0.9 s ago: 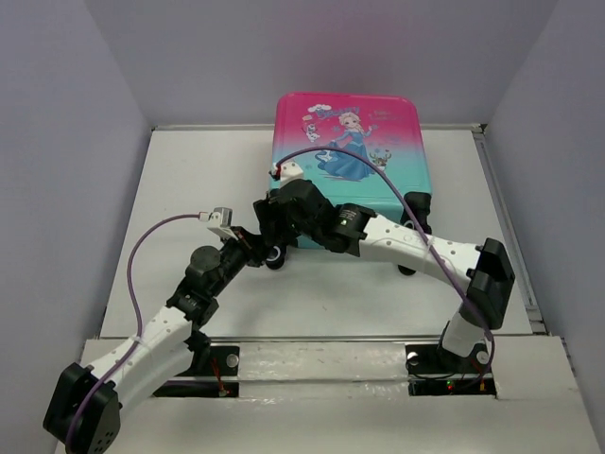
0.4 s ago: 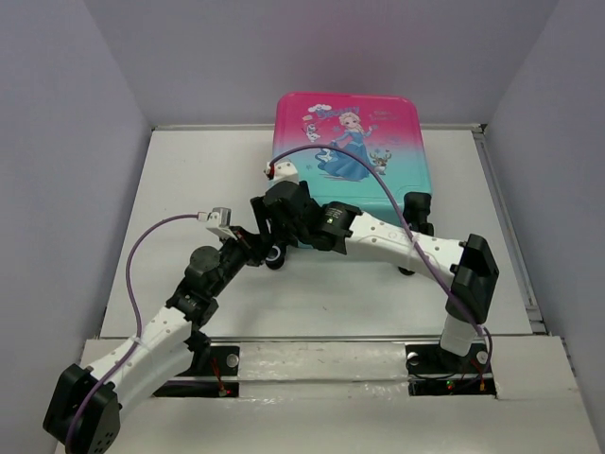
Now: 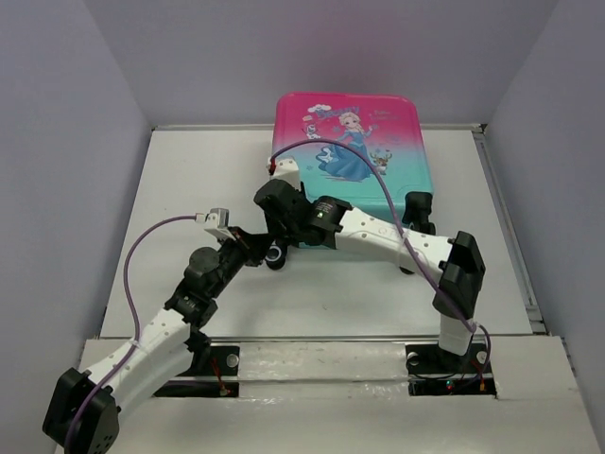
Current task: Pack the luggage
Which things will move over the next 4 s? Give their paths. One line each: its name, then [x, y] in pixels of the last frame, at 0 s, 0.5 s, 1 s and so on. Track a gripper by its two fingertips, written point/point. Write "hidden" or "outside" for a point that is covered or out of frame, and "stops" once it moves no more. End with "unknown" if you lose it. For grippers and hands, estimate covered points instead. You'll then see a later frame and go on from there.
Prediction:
pink and teal cartoon suitcase: [351, 174] [356, 177] [364, 180] [364, 180] [364, 179] [359, 180] [350, 177] stops
robot's left gripper: [272, 233]/[272, 233] [269, 244]/[275, 244] [304, 261]/[314, 265] [311, 255]/[324, 260] [311, 251]/[313, 252] [294, 247]/[294, 247] [267, 218]/[269, 218] [173, 190]/[195, 177] [178, 212]/[209, 206]
robot's right gripper: [276, 215]/[292, 211] [303, 229]/[316, 225] [324, 238]/[336, 234] [323, 238]/[334, 234] [316, 238]/[326, 235] [317, 240]/[327, 237] [312, 247]/[315, 246] [252, 274]/[272, 257] [364, 229]/[388, 209]

